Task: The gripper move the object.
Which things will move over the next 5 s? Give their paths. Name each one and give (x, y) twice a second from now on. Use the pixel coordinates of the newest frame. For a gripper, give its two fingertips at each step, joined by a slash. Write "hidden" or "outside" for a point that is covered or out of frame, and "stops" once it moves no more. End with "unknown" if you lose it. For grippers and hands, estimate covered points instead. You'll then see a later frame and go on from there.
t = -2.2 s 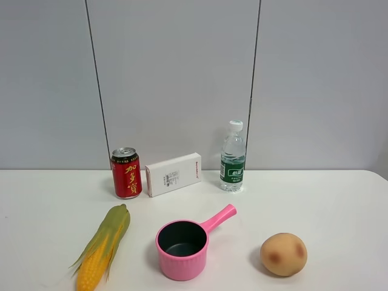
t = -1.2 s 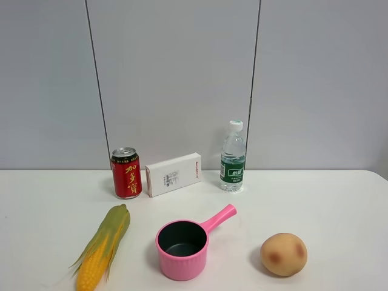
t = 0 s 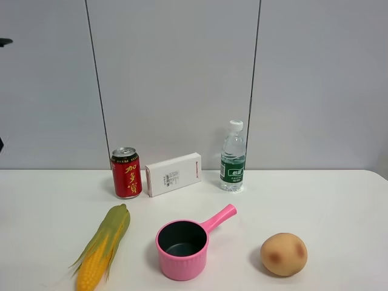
yellow corn cob with green husk: (104, 247) (104, 247) (104, 247) (104, 247) (104, 247) (100, 247) (92, 235) (70, 184) (99, 141) (143, 149) (171, 169)
black robot gripper: outside (17, 189)/(75, 191) (58, 210)/(112, 214) (78, 223)/(130, 230) (85, 232)/(135, 240) (92, 233)/(127, 243) (93, 223)/(116, 235) (75, 177)/(97, 190) (101, 147)/(119, 157) (145, 155)/(159, 164) (172, 171)/(184, 182)

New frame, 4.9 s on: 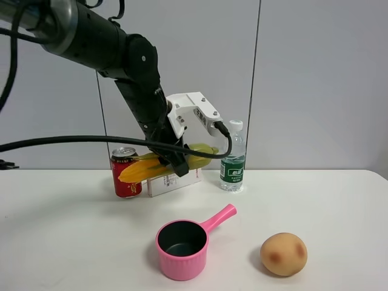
yellow corn cob with green husk: (169, 163) (176, 186) (180, 198) (181, 202) (182, 205) stops
black robot gripper: (170, 166)/(182, 176) (179, 188)/(189, 199) (182, 198)/(194, 212) (182, 199)/(197, 218) (181, 197)/(199, 222) (177, 182)/(193, 203) (160, 145)/(175, 160) (90, 109)/(112, 125) outside outside outside

